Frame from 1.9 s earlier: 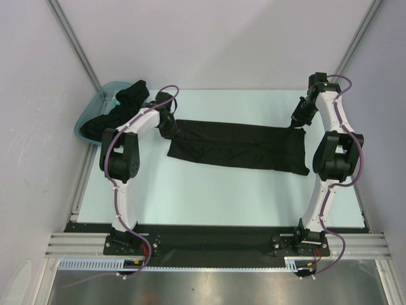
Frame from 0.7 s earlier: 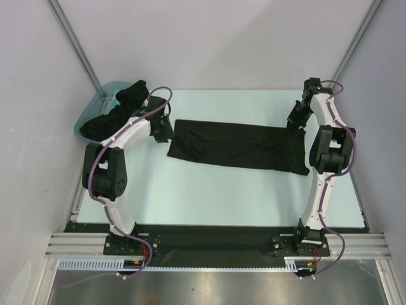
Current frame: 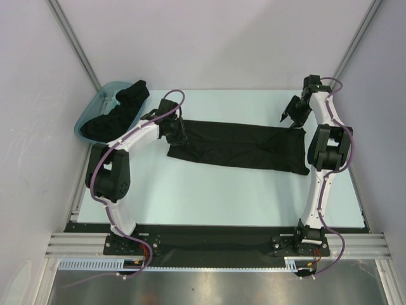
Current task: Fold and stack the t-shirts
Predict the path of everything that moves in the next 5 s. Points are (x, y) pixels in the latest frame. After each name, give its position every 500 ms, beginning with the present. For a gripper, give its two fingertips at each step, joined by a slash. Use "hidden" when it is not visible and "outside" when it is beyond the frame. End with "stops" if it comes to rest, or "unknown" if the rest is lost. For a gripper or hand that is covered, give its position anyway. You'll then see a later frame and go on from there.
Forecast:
robot's left gripper: (184, 144)/(188, 142) (183, 150)/(187, 148) (181, 151)/(185, 150) (177, 150)/(181, 149) (177, 145)/(182, 143) (186, 133)/(191, 134) (180, 141)/(186, 142) (166, 152)/(173, 151) (170, 152)/(177, 151) (169, 152)/(175, 151) (171, 153)/(171, 153)
robot's right gripper: (282, 122)/(290, 128) (271, 144)/(279, 151) (267, 146)/(274, 151) (268, 140)/(268, 140) (253, 118)/(260, 124) (272, 132)/(286, 137) (274, 143)/(288, 148) (271, 150)/(284, 154) stops

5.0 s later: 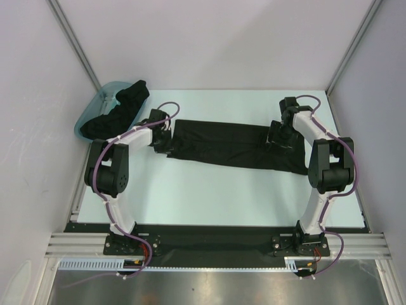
black t-shirt: (239, 146) (236, 147) (236, 147) (236, 147) (236, 147) (236, 147) (236, 147) (236, 147) (235, 147) (237, 156) (241, 169)
robot's left gripper: (170, 153)/(170, 153) (165, 159)/(167, 159) (176, 137)/(180, 137) (181, 143)/(191, 143) (192, 135)/(208, 144) (207, 131)/(217, 147) (206, 140)/(215, 154) (207, 144)/(217, 156) (214, 159)/(224, 168) (227, 186)/(237, 189) (244, 204)/(254, 200)
robot's right gripper: (269, 149)/(282, 154) (268, 150)/(282, 154) (273, 151)/(286, 156) (273, 149)/(285, 157) (267, 145)/(282, 157) (263, 140)/(277, 153) (263, 142)/(277, 154) (261, 142)/(276, 152) (253, 137)/(269, 145) (236, 136)/(254, 139) (229, 137)/(248, 140)

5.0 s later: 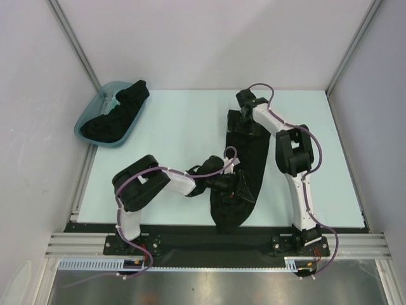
black t-shirt: (241, 170) (241, 170) (241, 170) (241, 170) (241, 170) (240, 168) (235, 162) (231, 156) (228, 151) stops
robot's left gripper: (244, 204)/(254, 200) (238, 166)/(252, 171) (219, 127)/(232, 130) (223, 126)/(234, 125) (228, 126)/(236, 123) (232, 122)/(232, 122) (219, 112)/(219, 112) (195, 96)/(203, 90) (191, 131)/(202, 128) (201, 170)/(212, 171) (200, 179)/(209, 180)
robot's right gripper: (229, 137)/(248, 140) (242, 127)/(260, 131) (266, 124)/(283, 132) (269, 129)/(284, 138) (266, 123)/(277, 132) (266, 122)/(268, 124) (256, 113)/(256, 113) (246, 93)/(253, 100) (258, 108)/(271, 118) (246, 183)/(258, 191) (243, 203)/(251, 208)

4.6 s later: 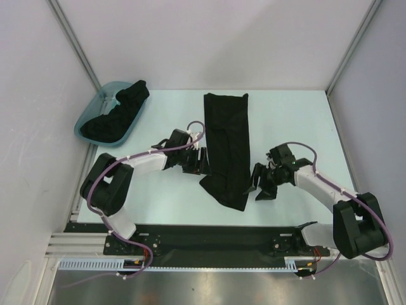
black t-shirt: (228, 151) (227, 155) (226, 158) (225, 162) stops
robot's left gripper: (201, 173)/(211, 174) (201, 179)/(210, 180) (205, 187)/(205, 187) (200, 210)/(200, 210) (194, 215)/(203, 215) (190, 189)/(197, 191) (184, 191)/(191, 192) (194, 203)/(203, 205) (206, 205)/(213, 209) (217, 216)/(221, 221) (218, 217)/(219, 217)
robot's right gripper: (244, 192)/(255, 198) (242, 203)/(249, 208) (242, 204)/(244, 206) (250, 214)/(250, 214) (249, 208)/(260, 211) (230, 208)/(237, 209) (229, 214)/(233, 215) (223, 214)/(223, 214) (223, 216)/(232, 217) (259, 199)/(266, 203) (258, 204)/(264, 207)

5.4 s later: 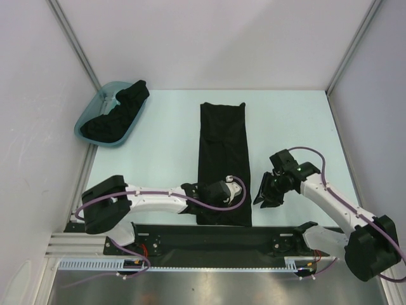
black t-shirt: (224, 166) (224, 166) (224, 166) (224, 166) (224, 166) (224, 166) (224, 166) (224, 166) (224, 166) (224, 163) (224, 150)
robot's left gripper: (220, 219)/(220, 219) (210, 195)/(223, 207) (183, 191)/(196, 192) (183, 205)/(194, 202) (187, 214)/(196, 210) (194, 221)/(200, 219) (196, 221)/(201, 219) (197, 221)/(202, 219) (200, 219)/(202, 218) (201, 211)/(201, 211) (210, 179)/(210, 179)
robot's right gripper: (254, 203)/(261, 206) (250, 195)/(258, 198) (246, 202)/(260, 208) (245, 213)/(255, 217) (246, 215)/(254, 219) (244, 218)/(250, 220) (246, 220)/(252, 222) (247, 220)/(253, 223) (246, 219)/(248, 220) (250, 211)/(250, 211) (248, 176)/(248, 176)

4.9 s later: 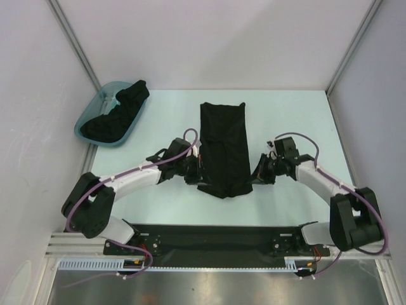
black t-shirt: (224, 151) (224, 144) stops
robot's left gripper: (211, 183)/(211, 183) (210, 157)/(210, 157) (206, 148)/(206, 148) (206, 148)/(206, 148) (194, 143)/(202, 140) (217, 161)/(221, 161) (210, 159)/(216, 158) (214, 149)/(220, 148) (198, 154)/(209, 153) (193, 178)/(207, 174) (197, 178)/(208, 173)
robot's right gripper: (248, 182)/(248, 182) (246, 151)/(246, 151) (244, 144)/(244, 144) (244, 145)/(244, 145) (246, 137)/(255, 142) (228, 153)/(234, 155) (230, 148)/(237, 150) (232, 131)/(241, 133) (245, 160)/(257, 164) (245, 173)/(254, 178) (244, 171)/(251, 176)

